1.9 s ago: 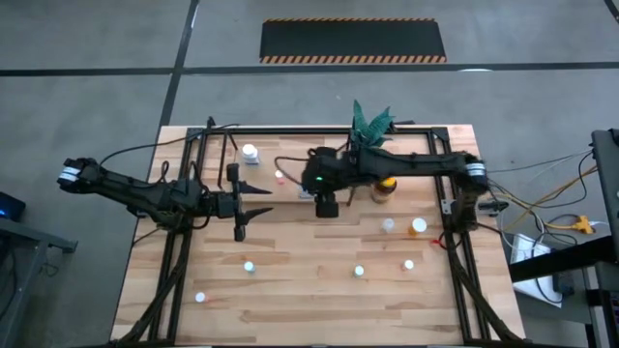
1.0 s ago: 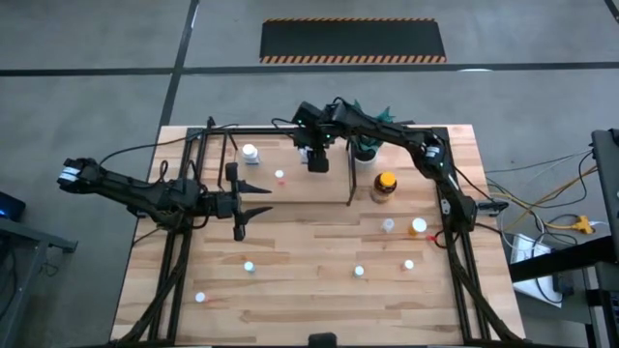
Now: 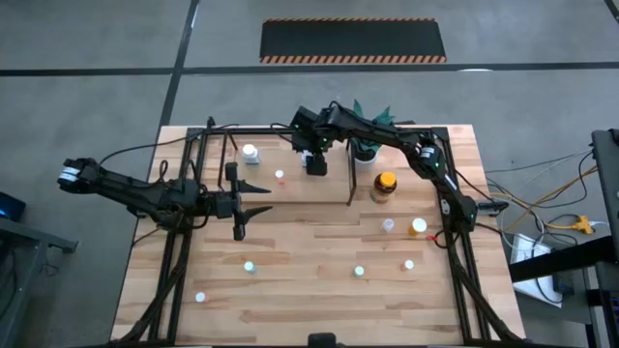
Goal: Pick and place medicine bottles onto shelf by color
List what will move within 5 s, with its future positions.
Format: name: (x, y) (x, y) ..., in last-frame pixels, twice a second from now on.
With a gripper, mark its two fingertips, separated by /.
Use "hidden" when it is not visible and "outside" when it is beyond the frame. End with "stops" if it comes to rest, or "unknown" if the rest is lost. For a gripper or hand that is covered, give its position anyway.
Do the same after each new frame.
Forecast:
robot's left gripper: (272, 192)/(273, 205) (272, 192)/(273, 205) (272, 192)/(273, 205) (272, 192)/(273, 205) (271, 192)/(273, 205) (272, 192)/(273, 205) (272, 192)/(273, 205) (271, 192)/(273, 205) (272, 191)/(273, 205) (285, 197)/(286, 210) (295, 224)/(295, 236)
robot's right gripper: (308, 158)/(309, 146) (307, 165)/(307, 156) (307, 174)/(307, 173) (308, 166)/(308, 166) (310, 162)/(310, 162) (306, 160)/(306, 160) (307, 159)/(307, 159) (307, 182)/(307, 182) (312, 222)/(312, 222) (329, 230)/(329, 230) (341, 228)/(341, 228)

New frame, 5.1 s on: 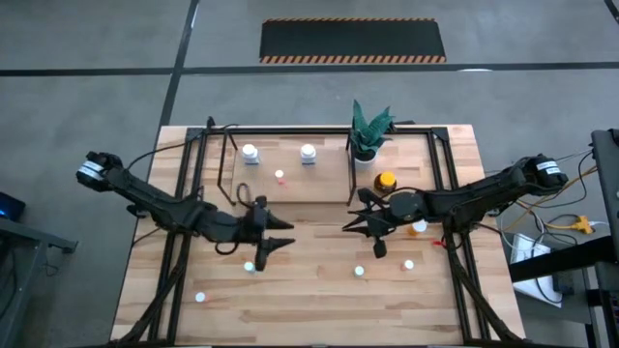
robot's left gripper: (294, 228)/(295, 239) (264, 256)/(267, 267) (245, 258)/(249, 273) (246, 258)/(249, 275) (247, 260)/(249, 274) (247, 264)/(248, 270) (260, 264)/(261, 270) (269, 208)/(270, 215) (258, 169)/(261, 175) (247, 172)/(251, 177) (245, 174)/(250, 179)

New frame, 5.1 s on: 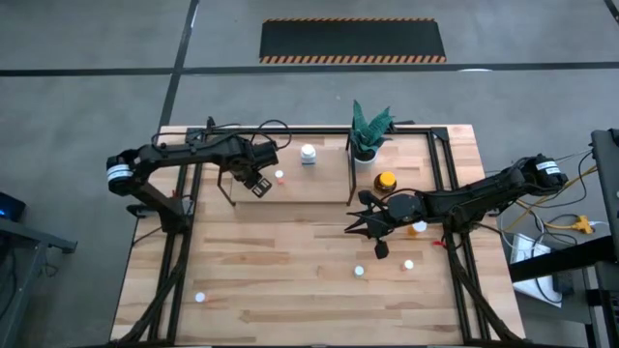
robot's left gripper: (246, 174)/(250, 179) (246, 174)/(251, 179) (248, 173)/(252, 178) (248, 173)/(252, 177) (247, 171)/(254, 178) (258, 170)/(265, 177) (256, 178)/(258, 180) (251, 177)/(253, 179) (264, 185)/(266, 187) (297, 238)/(298, 240) (225, 290)/(228, 292)

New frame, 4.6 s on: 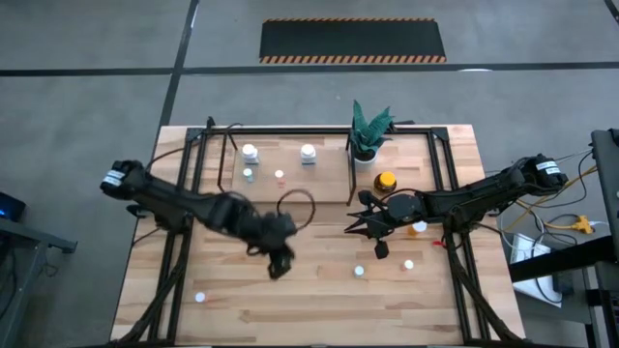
robot's left gripper: (294, 255)/(294, 258) (211, 285)/(214, 288) (195, 286)/(207, 294) (191, 294)/(203, 301) (194, 292)/(206, 300) (196, 295)/(205, 302) (209, 302)/(215, 306) (252, 276)/(255, 281) (266, 228)/(268, 234) (261, 177)/(261, 184) (261, 172)/(260, 178)

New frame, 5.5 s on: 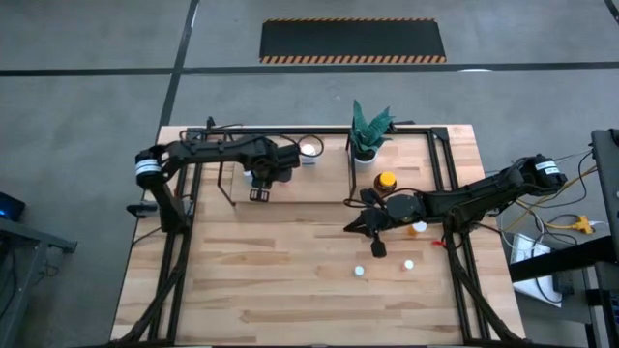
robot's left gripper: (265, 174)/(264, 180) (264, 173)/(262, 178) (264, 172)/(263, 178) (265, 172)/(264, 178) (268, 170)/(267, 178) (267, 171)/(266, 178) (267, 170)/(266, 178) (266, 164)/(266, 172) (272, 175)/(272, 183) (305, 220)/(304, 230) (306, 237)/(305, 247)
robot's right gripper: (342, 229)/(342, 229) (342, 229)/(342, 229) (342, 229)/(342, 229) (342, 229)/(342, 229) (342, 229)/(342, 229) (343, 229)/(343, 229) (343, 229)/(343, 229) (343, 229)/(343, 229) (344, 234)/(344, 234) (353, 252)/(353, 252) (360, 263)/(358, 257)

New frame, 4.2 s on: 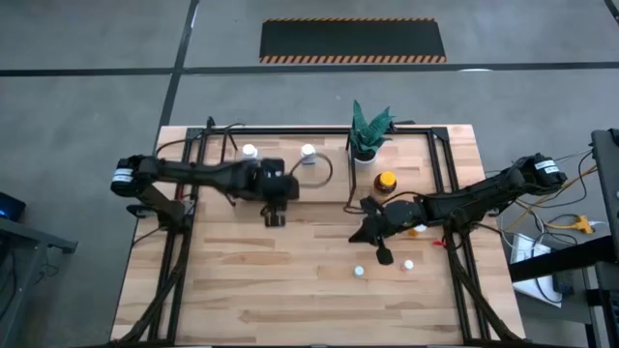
small teal bottle: (359, 272) hidden hidden hidden hidden hidden hidden hidden (297, 185) (295, 188) (295, 181)
robot's left gripper: (287, 191)/(287, 199) (308, 235)/(306, 245) (306, 236)/(305, 246) (305, 234)/(304, 244) (302, 239)/(301, 248) (295, 234)/(293, 244) (276, 216)/(276, 226) (263, 208)/(263, 218) stops
robot's right gripper: (347, 241)/(347, 241) (357, 257)/(357, 257) (358, 273)/(354, 259) (357, 280)/(355, 266) (356, 279)/(354, 271) (351, 280)/(349, 272) (317, 242)/(316, 235) (299, 197)/(298, 190) (296, 190)/(295, 184) (295, 190)/(294, 184) (294, 177)/(294, 171)

